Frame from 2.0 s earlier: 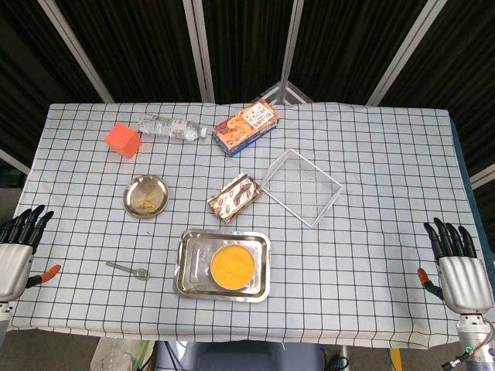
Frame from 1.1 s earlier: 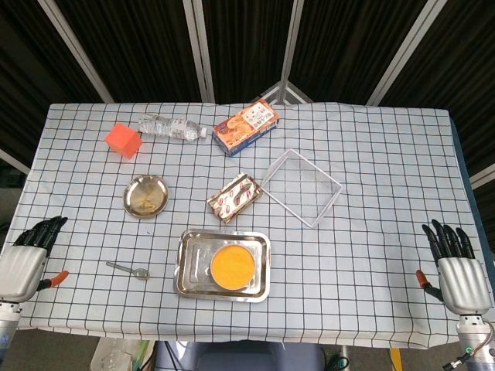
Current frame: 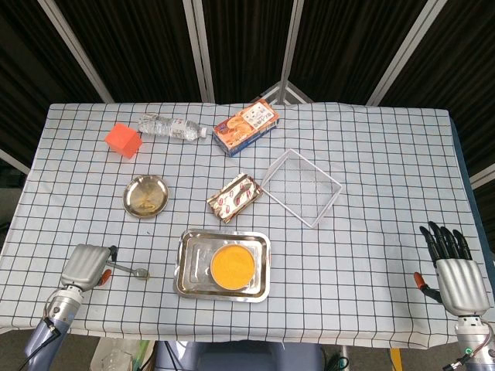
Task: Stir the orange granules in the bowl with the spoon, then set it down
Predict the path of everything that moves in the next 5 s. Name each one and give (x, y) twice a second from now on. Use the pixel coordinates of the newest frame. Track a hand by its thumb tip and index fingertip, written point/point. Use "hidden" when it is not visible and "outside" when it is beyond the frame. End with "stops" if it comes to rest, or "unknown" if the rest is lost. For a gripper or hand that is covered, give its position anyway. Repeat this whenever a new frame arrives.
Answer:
clear plastic spoon: (130, 271) (130, 271) (130, 271) (130, 271) (132, 268) (139, 255) (162, 236) (206, 234) hidden hidden hidden
left robot hand: (110, 271)/(114, 260) (115, 268)/(118, 260) (118, 270)/(121, 262) (120, 271)/(122, 264) (122, 268)/(123, 263) (128, 254)/(130, 247) (151, 230)/(158, 222) (201, 227)/(217, 220) (218, 239)/(243, 234) (216, 242)/(248, 239) (217, 245)/(248, 244)

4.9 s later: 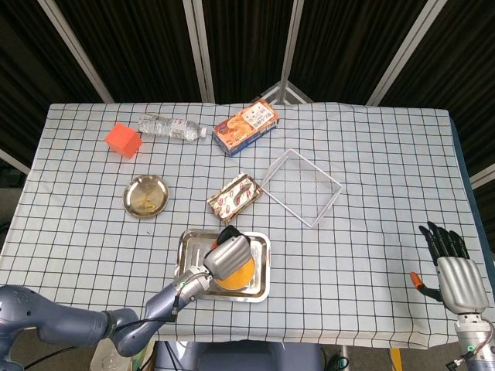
clear plastic spoon: hidden hidden hidden (227, 254) (227, 254) (227, 254) (227, 254) (227, 255) (223, 258) (221, 260) (220, 262)
left robot hand: (215, 243)/(247, 242) (222, 249)/(249, 250) (218, 248)/(242, 250) (200, 247)/(224, 244) (150, 251)/(166, 230) (159, 251)/(176, 230) (205, 249)/(224, 231) (215, 248)/(229, 239) (208, 253)/(217, 246) (202, 259)/(210, 252) (196, 260)/(205, 249)

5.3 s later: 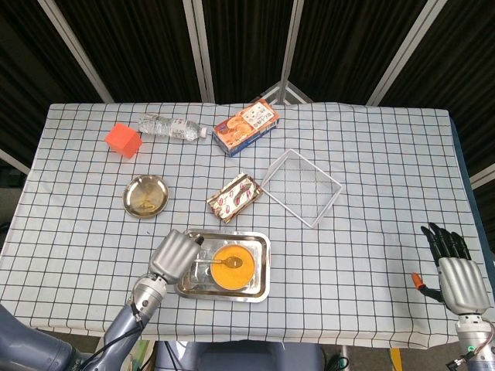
left robot hand: (189, 257)/(202, 240) (191, 257)/(200, 243) (200, 262)/(208, 248) (202, 263)/(210, 250) (205, 263)/(212, 250) (207, 263)/(215, 250) (207, 262)/(214, 250) (207, 262)/(214, 250) (207, 262)/(213, 251) (206, 259)/(213, 248) (209, 255)/(218, 245)

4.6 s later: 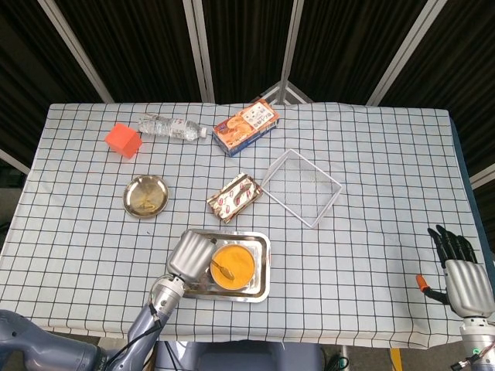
clear plastic spoon: (219, 267) (221, 263) (221, 266) (224, 267) (228, 259) (222, 267) (217, 270) (221, 262) (224, 255) stops
left robot hand: (206, 258)/(213, 247) (210, 255)/(219, 245) (212, 258)/(222, 248) (215, 258)/(225, 248) (217, 251)/(226, 242) (211, 258)/(221, 248) (206, 262)/(216, 252) (209, 255)/(218, 245) (211, 248)/(220, 238) (211, 245)/(220, 235) (213, 248)/(223, 238)

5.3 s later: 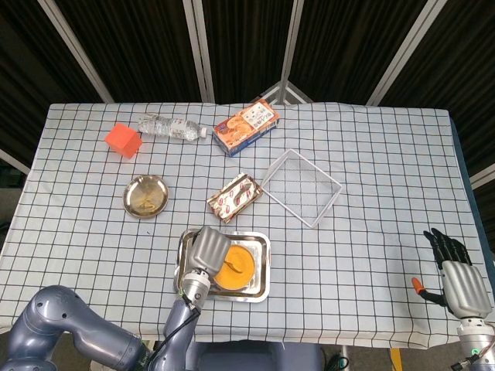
clear plastic spoon: (226, 262) (226, 254) (227, 250) (223, 254) (221, 261) (221, 267) (221, 263) (226, 254) (223, 257) (223, 264) (226, 260)
left robot hand: (213, 255)/(224, 246) (213, 247)/(222, 237) (214, 243)/(224, 234) (211, 247)/(221, 238) (209, 254)/(219, 245) (209, 260)/(219, 250) (209, 256)/(219, 247) (214, 248)/(224, 239) (211, 251)/(221, 242) (211, 257)/(221, 247) (214, 253)/(224, 244)

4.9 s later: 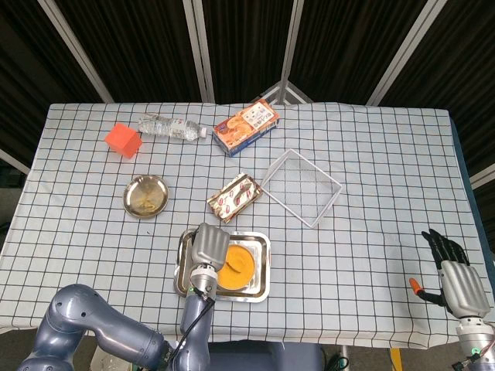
clear plastic spoon: (225, 260) (230, 257) (221, 254) (213, 254) (214, 261) (215, 263) (215, 256) (201, 223) (151, 201) (141, 201) (145, 202)
left robot hand: (213, 254)/(223, 244) (218, 250)/(227, 241) (208, 247)/(217, 238) (201, 247)/(210, 238) (200, 254)/(208, 245) (200, 257)/(207, 249) (200, 250)/(207, 242) (184, 219)/(190, 210) (133, 200)/(136, 192) (125, 199)/(128, 192) (129, 202)/(132, 195)

